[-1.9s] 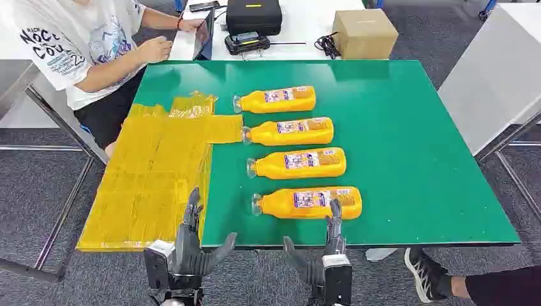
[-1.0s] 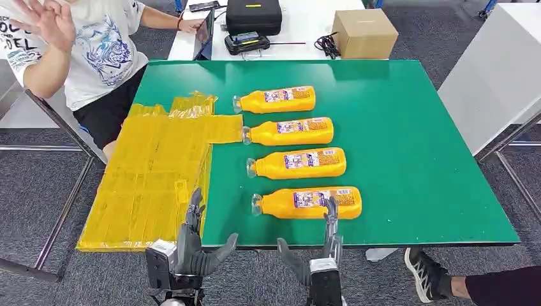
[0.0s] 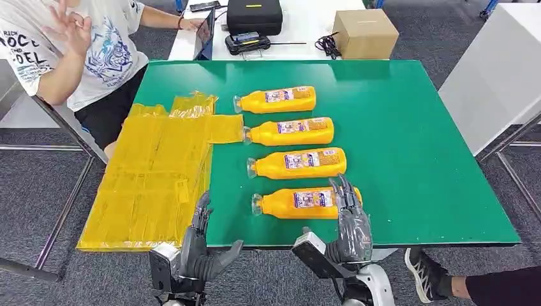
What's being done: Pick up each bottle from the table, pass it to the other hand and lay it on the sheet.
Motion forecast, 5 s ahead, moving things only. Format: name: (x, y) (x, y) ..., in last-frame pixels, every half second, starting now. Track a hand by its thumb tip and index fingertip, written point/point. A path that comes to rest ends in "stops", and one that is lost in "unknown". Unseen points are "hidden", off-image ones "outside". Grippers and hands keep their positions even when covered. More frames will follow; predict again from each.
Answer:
orange detergent bottle: (309, 203) (309, 203) (309, 203) (309, 203) (308, 202) (302, 197) (297, 193) (295, 191) (295, 180) (301, 165) (308, 150)
left robot hand: (240, 242)/(208, 192) (242, 243)/(211, 193) (245, 245)/(215, 194) (247, 244)/(218, 194) (249, 245)/(221, 194) (249, 242)/(222, 192) (249, 242)/(222, 192) (250, 242)/(223, 192) (250, 242)/(223, 192) (243, 238)/(214, 190) (236, 234)/(205, 187)
right robot hand: (305, 229)/(331, 180) (315, 221)/(339, 175) (324, 213)/(346, 171) (330, 211)/(349, 174) (326, 212)/(342, 176) (320, 212)/(328, 172) (318, 210)/(322, 169) (317, 208)/(319, 169) (313, 202)/(317, 171) (316, 195)/(328, 161) (319, 189)/(340, 152)
human hand on the left: (80, 19)/(71, 15) (110, 28)/(110, 26) (139, 37)/(149, 36) (181, 35)/(194, 39) (183, 37)/(197, 41) (181, 37)/(193, 41) (183, 39)/(195, 43) (183, 42)/(196, 45) stops

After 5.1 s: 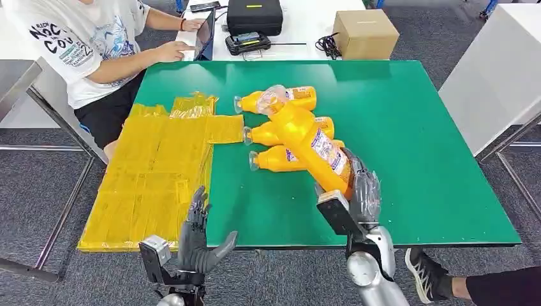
orange detergent bottle: (309, 147) (282, 168) (255, 187) (228, 205) (210, 219) (208, 224) (206, 227) (202, 228) (199, 223) (197, 218) (185, 202)
left robot hand: (234, 233)/(203, 187) (247, 239)/(224, 186) (251, 240)/(230, 186) (248, 238)/(226, 185) (245, 238)/(222, 189) (243, 240)/(221, 191) (242, 241)/(220, 194) (238, 240)/(219, 203) (235, 234)/(216, 200) (233, 228)/(213, 195) (220, 208)/(195, 178)
right robot hand: (320, 188)/(342, 150) (295, 208)/(316, 167) (271, 224)/(287, 182) (247, 238)/(256, 196) (230, 249)/(235, 207) (228, 254)/(229, 211) (226, 257)/(226, 212) (223, 259)/(219, 210) (221, 264)/(234, 208) (242, 260)/(247, 201) (266, 257)/(258, 188)
human hand on the left: (183, 43)/(195, 48) (183, 43)/(195, 48) (183, 43)/(195, 49) (182, 44)/(194, 51) (181, 44)/(194, 52) (181, 43)/(194, 51) (179, 42)/(190, 50) (167, 37)/(174, 44) (134, 51)/(140, 57) (120, 116)/(121, 126) (115, 141)/(114, 155)
human hand on the right: (200, 21)/(207, 30) (200, 21)/(207, 30) (200, 21)/(207, 30) (200, 21)/(207, 30) (200, 21)/(207, 30) (200, 21)/(207, 30) (200, 21)/(207, 31) (200, 21)/(207, 31) (200, 19)/(208, 18) (172, 52)/(181, 55) (234, 143)/(242, 154)

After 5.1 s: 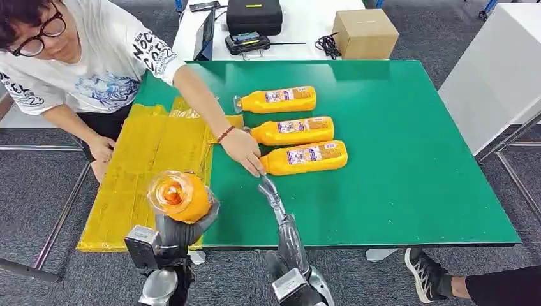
orange detergent bottle: (182, 199) (158, 165) (126, 172) (129, 175) (155, 176) (162, 183) (164, 184) (167, 185) stops
orange detergent bottle: (302, 159) (315, 189) (316, 196) (316, 200) stops
left robot hand: (216, 203)/(191, 173) (154, 182)/(158, 144) (126, 188)/(130, 154) (128, 192)/(135, 158) (152, 193)/(162, 159) (160, 200)/(170, 166) (168, 201)/(176, 166) (176, 201)/(180, 162) (173, 191)/(167, 148) (163, 172)/(143, 129) (152, 154)/(120, 110)
right robot hand: (270, 256)/(260, 186) (297, 241)/(293, 158) (297, 245)/(291, 161) (284, 247)/(287, 163) (262, 248)/(283, 167) (257, 249)/(280, 169) (255, 249)/(278, 170) (254, 248)/(278, 171) (250, 249)/(273, 174) (243, 252)/(266, 177) (236, 255)/(260, 180)
human hand on the left: (114, 144)/(112, 158) (117, 150)/(110, 167) (116, 150)/(110, 166) (118, 147)/(112, 162) (120, 140)/(115, 156) (122, 130)/(118, 144) stops
human hand on the right: (252, 164)/(259, 176) (261, 192)/(268, 206) (256, 196)/(264, 209) (187, 142)/(184, 141) (76, 49)/(54, 24) outside (126, 74)/(129, 82) (129, 77)/(132, 86) stops

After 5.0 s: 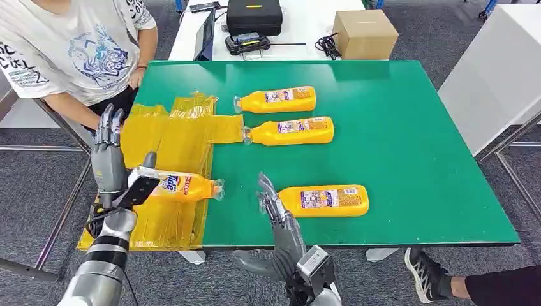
orange detergent bottle: (168, 186) (168, 186) (162, 138) (159, 108) (161, 104) stops
orange detergent bottle: (316, 201) (316, 201) (316, 201) (316, 201) (316, 201) (316, 201) (315, 199) (315, 198) (316, 194) (325, 177) (334, 159)
left robot hand: (152, 154)/(120, 110) (151, 178)/(123, 155) (175, 190)/(137, 158) (191, 197)/(149, 159) (198, 196)/(158, 158) (204, 196)/(168, 156) (212, 196)/(177, 156) (216, 197)/(181, 157) (216, 197)/(180, 159) (216, 201)/(181, 162) (216, 205)/(181, 165)
right robot hand: (236, 255)/(260, 180) (300, 217)/(319, 163) (313, 216)/(326, 164) (323, 216)/(330, 166) (330, 217)/(329, 168) (333, 217)/(325, 170) (322, 217)/(313, 172) (316, 217)/(306, 173) (314, 213)/(309, 178) (319, 197)/(331, 163) (323, 181)/(354, 149)
human hand on the left: (119, 129)/(114, 144) (121, 110)/(118, 121) (128, 103)/(125, 121) (130, 106)/(125, 128) (124, 123)/(116, 147) (119, 137)/(109, 161) (121, 135)/(111, 158) stops

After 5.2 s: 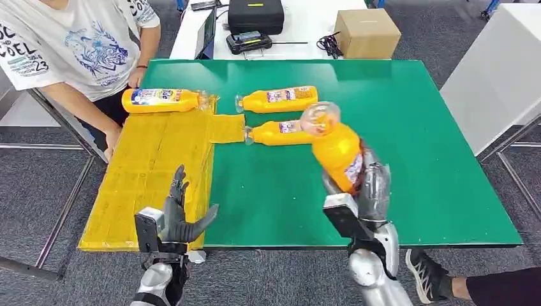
orange detergent bottle: (338, 152) (364, 153) (370, 160) (251, 206) (242, 206) (232, 206) (222, 208) (212, 210) (203, 210) (186, 186) (171, 164)
left robot hand: (216, 206)/(182, 167) (220, 205)/(186, 163) (229, 212)/(208, 167) (251, 230)/(228, 191) (246, 228)/(230, 182) (242, 227)/(231, 173) (235, 224)/(224, 177) (228, 221)/(217, 181) (222, 217)/(213, 182) (209, 189)/(190, 155) (198, 165)/(170, 133)
right robot hand: (325, 175)/(363, 144) (345, 175)/(390, 148) (349, 181)/(395, 157) (252, 238)/(270, 196) (245, 235)/(261, 195) (238, 233)/(251, 194) (228, 236)/(238, 193) (219, 238)/(226, 193) (211, 239)/(216, 192) (242, 228)/(248, 172) (271, 220)/(277, 155)
human hand on the right: (129, 79)/(133, 88) (128, 79)/(132, 88) (128, 79)/(132, 88) (128, 79)/(131, 88) (127, 80)/(131, 88) (127, 80)/(130, 89) (127, 80)/(130, 89) (127, 80)/(130, 89) (127, 80)/(130, 89) (124, 62)/(127, 70) (162, 74)/(171, 85)

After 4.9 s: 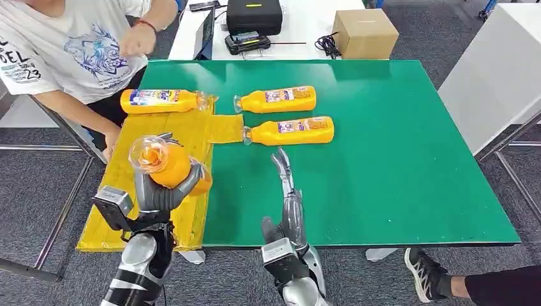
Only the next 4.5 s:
orange detergent bottle: (172, 167) (166, 165) (159, 177) (156, 182) (157, 184) (158, 186) stops
orange detergent bottle: (290, 132) (295, 141) (309, 187) (309, 196) stops
left robot hand: (199, 167)/(171, 134) (185, 180)/(190, 145) (174, 196)/(190, 161) (172, 200)/(188, 168) (176, 202)/(190, 165) (180, 202)/(192, 162) (185, 199)/(192, 161) (173, 178)/(172, 145) (153, 157)/(119, 119) (143, 166)/(89, 135)
right robot hand: (266, 220)/(274, 156) (242, 221)/(275, 145) (223, 219)/(266, 145) (217, 223)/(260, 148) (216, 226)/(255, 150) (214, 227)/(251, 152) (213, 225)/(247, 153) (215, 221)/(249, 153) (224, 220)/(255, 156) (280, 207)/(299, 157)
human hand on the left: (121, 132)/(112, 156) (117, 146)/(105, 171) (118, 147)/(109, 167) (118, 150)/(110, 167) (118, 148)/(110, 166) (120, 144)/(112, 163) (125, 133)/(116, 155) (123, 131)/(114, 153) (117, 127)/(114, 143) (108, 127)/(109, 139)
human hand on the right: (122, 46)/(125, 56) (231, 135)/(238, 147) (252, 189)/(259, 203) (251, 200)/(259, 214) (170, 116)/(159, 112) (111, 54)/(85, 37) outside (107, 47)/(102, 53) (120, 68)/(119, 75) (125, 67)/(124, 75)

